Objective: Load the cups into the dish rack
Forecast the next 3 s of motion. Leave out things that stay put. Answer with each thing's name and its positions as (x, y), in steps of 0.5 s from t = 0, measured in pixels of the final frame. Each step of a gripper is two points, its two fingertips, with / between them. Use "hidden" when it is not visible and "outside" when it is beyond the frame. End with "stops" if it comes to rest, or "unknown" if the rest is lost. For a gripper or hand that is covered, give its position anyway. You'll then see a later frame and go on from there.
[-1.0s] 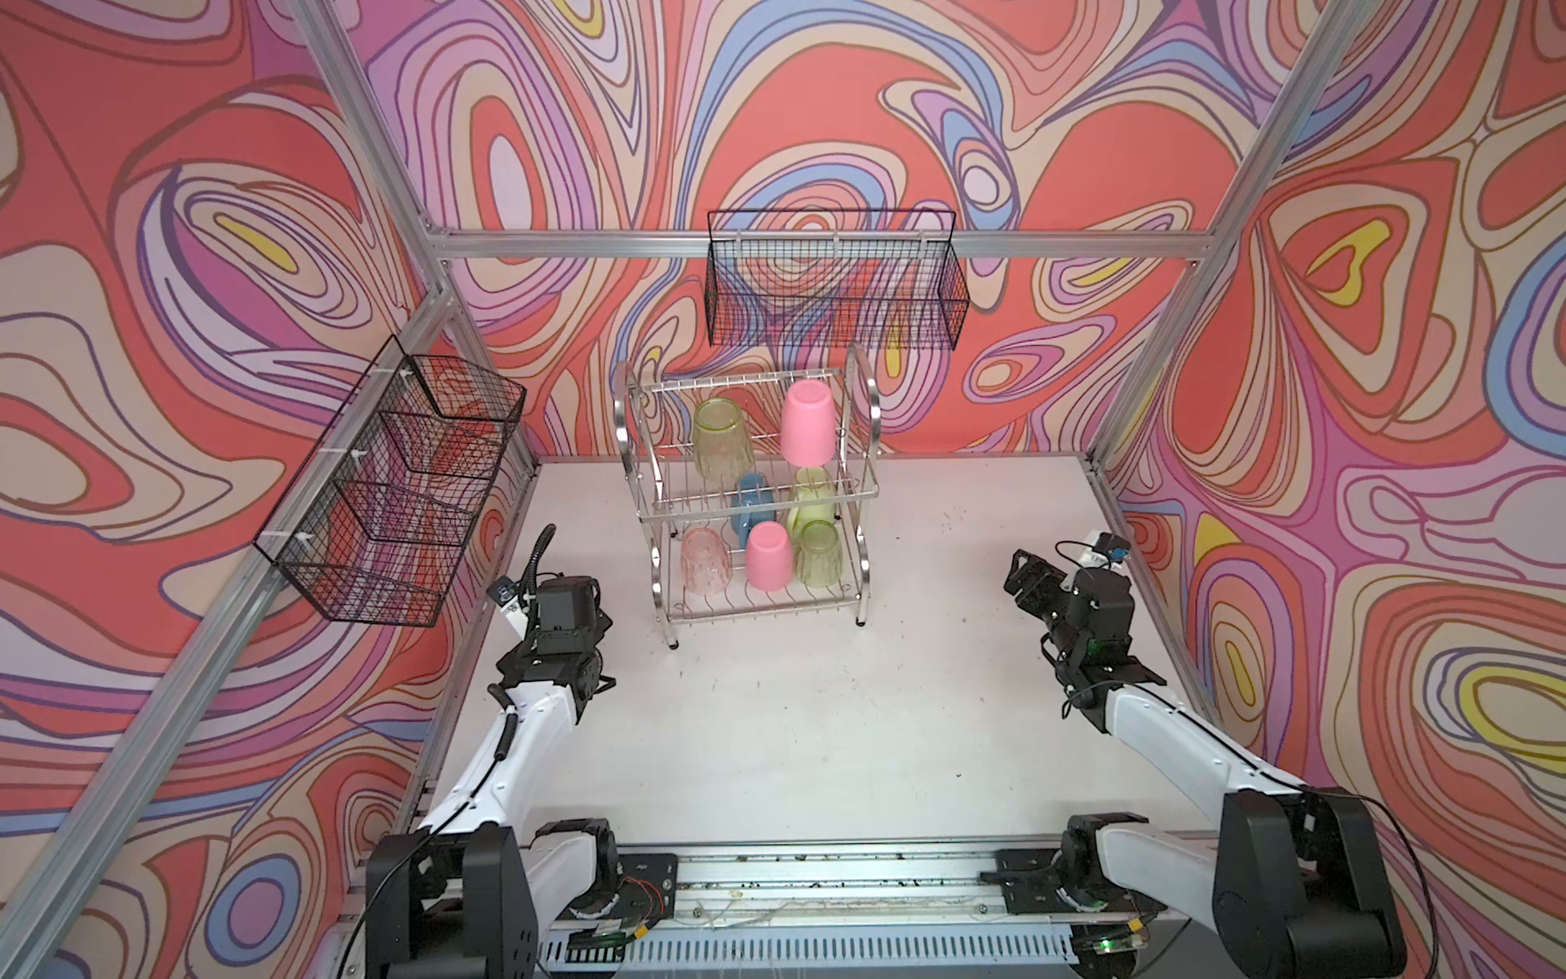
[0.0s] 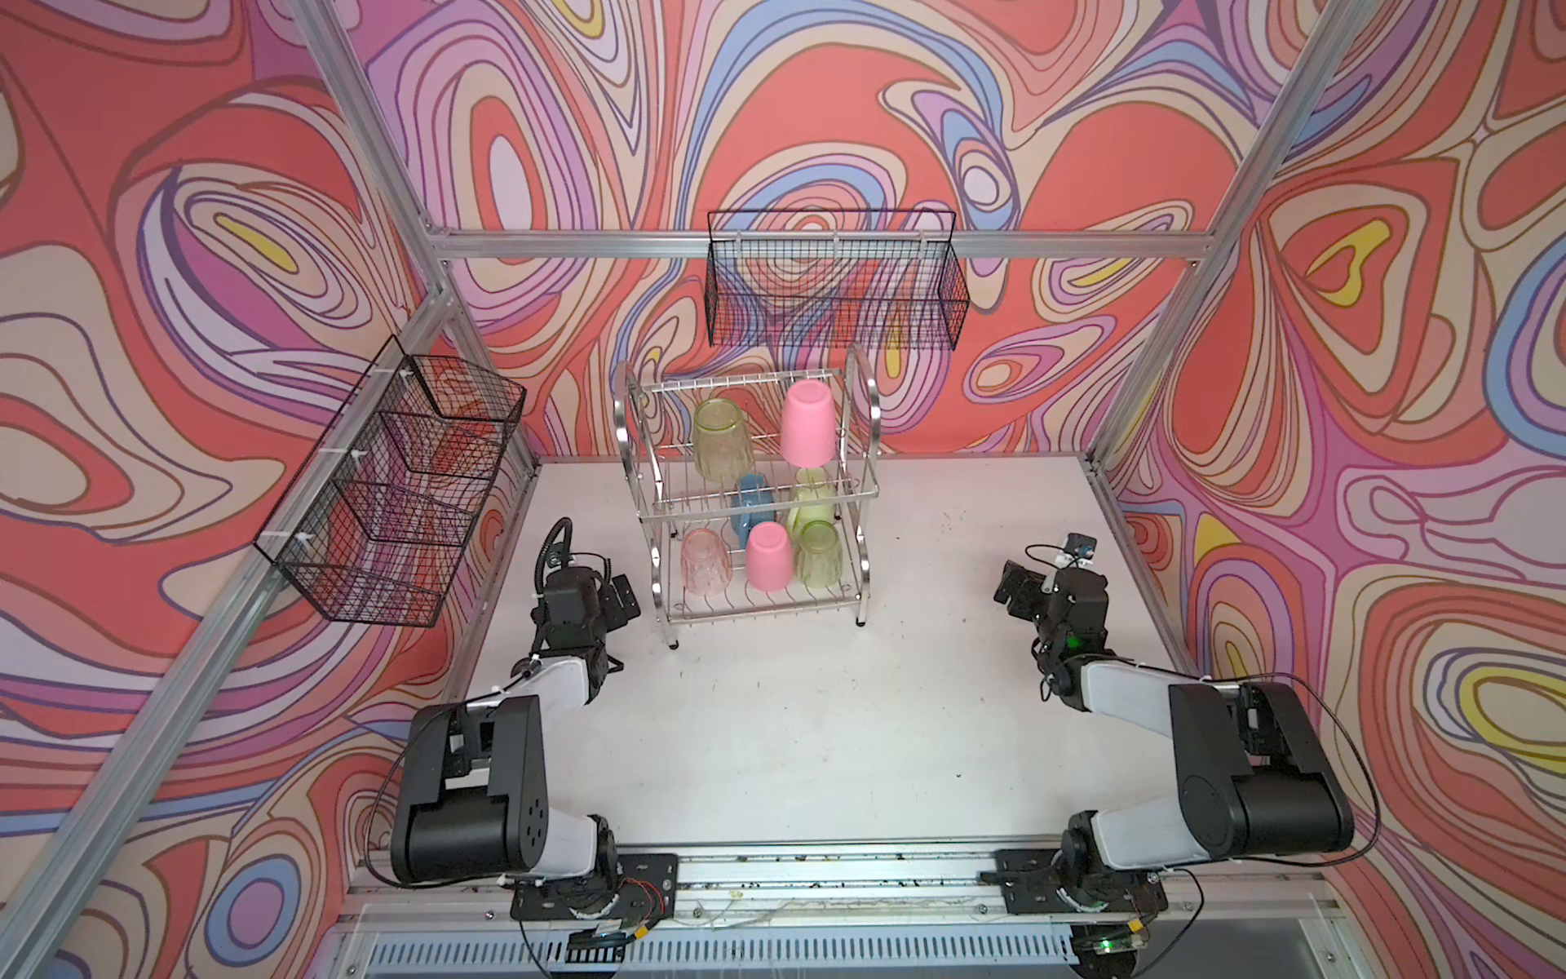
robot's left gripper: (561, 603)/(618, 582) (584, 599)/(642, 589) stops

